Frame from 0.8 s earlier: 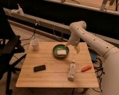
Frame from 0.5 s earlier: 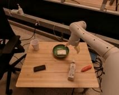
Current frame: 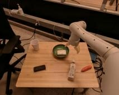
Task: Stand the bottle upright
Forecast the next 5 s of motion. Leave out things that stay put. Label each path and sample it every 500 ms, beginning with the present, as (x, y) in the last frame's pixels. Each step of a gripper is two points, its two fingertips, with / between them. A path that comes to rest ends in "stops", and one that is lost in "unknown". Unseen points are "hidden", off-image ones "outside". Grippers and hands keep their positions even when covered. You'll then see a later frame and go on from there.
robot's right gripper: (77, 55)/(67, 48) (77, 55)/(67, 48) (77, 55)/(67, 48) (76, 54)/(69, 50) (75, 55)/(69, 51) (78, 55)/(71, 52) (80, 59)/(69, 53) (82, 62)/(71, 56) (82, 64)/(72, 58) (79, 65)/(73, 61) (80, 66)/(74, 61)

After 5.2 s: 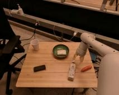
white labeled plastic bottle: (72, 71) (71, 71) (70, 70) (70, 70) (69, 70) (68, 70) (67, 69) (67, 69) (66, 69) (65, 67) (65, 65)
robot's right gripper: (81, 66)/(72, 60) (80, 66)/(70, 59) (78, 66)/(68, 60) (76, 67)/(66, 62) (74, 67)/(68, 63) (75, 67)/(69, 64) (75, 68)/(69, 64) (73, 66)/(71, 65) (71, 62)/(70, 62) (70, 59)/(70, 58) (72, 57)/(68, 56)

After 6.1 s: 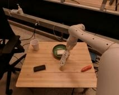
white labeled plastic bottle: (65, 57) (66, 56) (68, 55) (70, 54) (71, 53) (73, 52) (75, 51) (76, 51) (76, 50) (76, 50) (77, 49)
robot's right gripper: (69, 50)/(69, 50) (70, 49)/(69, 48) (74, 46)/(74, 46) (75, 41)/(74, 41) (77, 45)/(73, 43) (76, 43)/(74, 42) (78, 44)/(77, 44) (80, 44)/(79, 44) (79, 42)/(78, 42) (81, 42)/(77, 42) (79, 42)/(76, 41)

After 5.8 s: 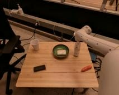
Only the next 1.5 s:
robot's right gripper: (78, 41)/(78, 41) (81, 41)/(77, 40) (83, 41)/(74, 40) (83, 41)/(73, 40)

